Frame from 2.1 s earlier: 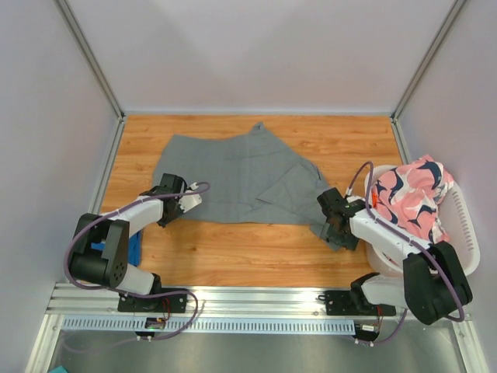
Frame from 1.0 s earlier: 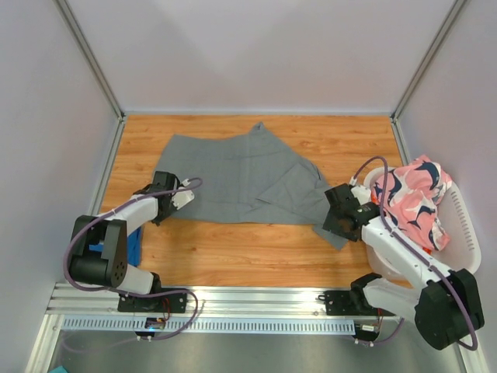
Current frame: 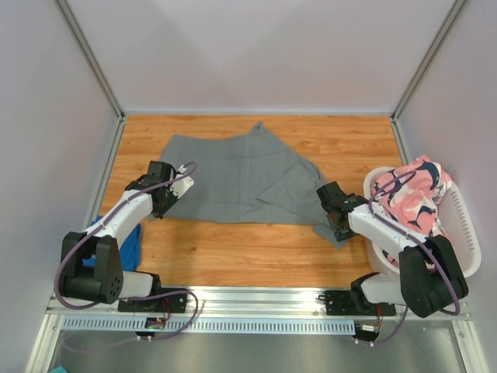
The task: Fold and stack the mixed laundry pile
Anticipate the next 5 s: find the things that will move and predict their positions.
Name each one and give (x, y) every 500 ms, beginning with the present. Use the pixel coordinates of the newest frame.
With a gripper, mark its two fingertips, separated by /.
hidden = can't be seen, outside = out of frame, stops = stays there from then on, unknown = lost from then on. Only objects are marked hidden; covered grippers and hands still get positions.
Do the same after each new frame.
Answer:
robot's left gripper: (156, 210)/(158, 212) (156, 210)/(158, 212) (156, 210)/(158, 212) (156, 208)/(160, 212) (153, 200)/(166, 211) (154, 186)/(169, 195) (210, 161)/(222, 172) (259, 182)/(271, 193) (262, 187)/(272, 197) (256, 183)/(256, 183) (220, 149)/(221, 150)
robot's right gripper: (334, 213)/(342, 232) (342, 219)/(344, 222) (341, 204)/(341, 204) (313, 175)/(313, 175) (232, 197)/(239, 191) (204, 218)/(214, 201) (285, 180)/(294, 180) (315, 213)/(331, 218) (317, 217)/(332, 222) (322, 217)/(323, 217) (322, 217)/(322, 217)

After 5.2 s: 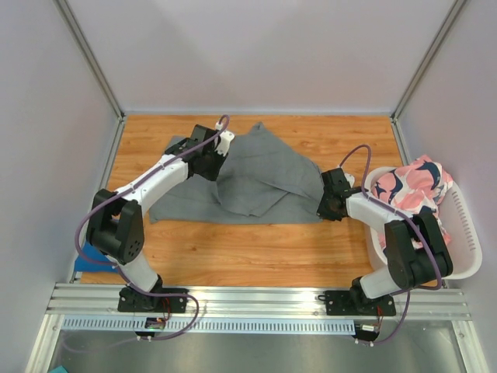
robot's left gripper: (214, 174)/(217, 176) (198, 186)/(209, 193) (234, 188)/(245, 199) (236, 185)/(244, 194) (227, 189)/(227, 189) (194, 185)/(194, 185) (171, 197)/(176, 200) (164, 190)/(174, 195) (168, 200)/(181, 207) (160, 207)/(170, 228) (166, 215)/(166, 215)

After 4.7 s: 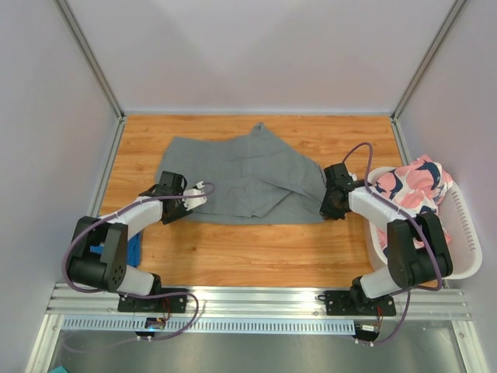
grey long-sleeved shirt: (241, 181) (244, 186) (244, 198) (244, 199) (244, 199) (245, 197) (249, 197) (252, 200) stops
robot's left gripper: (164, 206)/(169, 217) (164, 215)/(164, 215) (160, 218)/(169, 236) (161, 171)/(176, 176) (166, 159)/(181, 159) (181, 162)/(181, 162) (174, 160)/(174, 160) (175, 199)/(175, 199) stops
robot's right gripper: (325, 217)/(325, 217) (332, 219)/(332, 219) (320, 225)/(343, 231) (284, 142)/(298, 145) (264, 138)/(276, 141) (271, 139)/(271, 139) (284, 126)/(284, 126) (278, 198)/(283, 199) (280, 162)/(294, 166) (273, 148)/(285, 153) (280, 152)/(280, 152)

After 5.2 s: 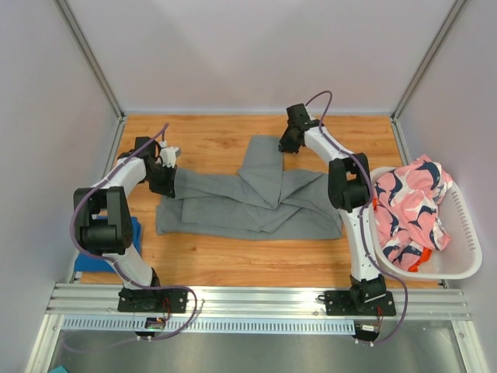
robot's left gripper: (175, 196)/(175, 196) (176, 199)/(187, 202) (175, 193)/(187, 195) (170, 192)/(183, 194) (170, 185)/(181, 186) (177, 194)/(177, 194) (168, 198)/(178, 200) (167, 193)/(178, 194) (178, 196)/(178, 196) (172, 208)/(174, 208) (164, 187)/(181, 192)
robot's right gripper: (282, 149)/(284, 151) (282, 143)/(292, 148) (282, 142)/(293, 147) (288, 148)/(288, 148) (306, 112)/(306, 112) (332, 121)/(332, 121) (326, 160)/(326, 160) (329, 162)/(329, 162) (331, 163)/(331, 163) (283, 173)/(283, 173) (230, 193)/(230, 193)

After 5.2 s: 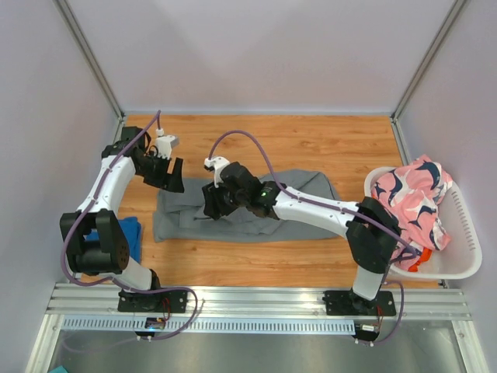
grey long-sleeved shirt: (249, 208) (249, 208) (249, 208) (249, 208) (252, 208) (256, 207) (259, 207) (259, 207) (259, 207) (259, 207) (251, 200)
robot's left gripper: (168, 186)/(184, 191) (186, 201)/(201, 207) (196, 205)/(208, 209) (201, 207)/(201, 207) (190, 176)/(190, 176) (183, 191)/(183, 191) (179, 192)/(184, 193) (190, 191)/(198, 194) (174, 178)/(187, 181) (171, 177)/(184, 180) (180, 198)/(180, 198)
robot's right gripper: (205, 211)/(216, 204) (254, 176)/(265, 174) (310, 185)/(322, 189) (297, 187)/(303, 190) (309, 188)/(309, 188) (312, 186)/(312, 186) (310, 185)/(318, 190) (316, 177)/(327, 182) (324, 182)/(335, 187) (329, 217)/(339, 221) (323, 198)/(323, 198)

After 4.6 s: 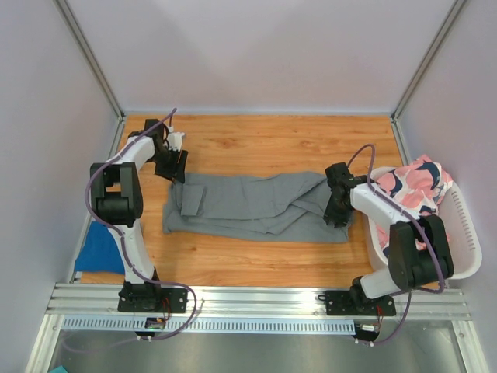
grey long-sleeved shirt: (259, 207) (248, 198) (244, 195) (244, 195) (251, 198) (253, 197) (253, 197) (253, 197) (254, 199) (256, 198) (259, 179)
robot's left gripper: (174, 180)/(185, 181) (180, 211)/(180, 211) (189, 235)/(193, 241) (187, 218)/(193, 222) (203, 248)/(205, 251) (215, 253)/(216, 260) (196, 241)/(193, 257) (211, 244)/(198, 261) (212, 259)/(212, 259) (221, 259)/(221, 259) (231, 204)/(231, 204)
robot's right gripper: (329, 223)/(335, 226) (317, 180)/(317, 180) (301, 142)/(312, 146) (308, 162)/(318, 167) (296, 158)/(296, 158) (293, 144)/(301, 151) (289, 171)/(303, 172) (275, 252)/(287, 251) (262, 261)/(276, 262) (275, 269)/(275, 269) (281, 212)/(281, 212)

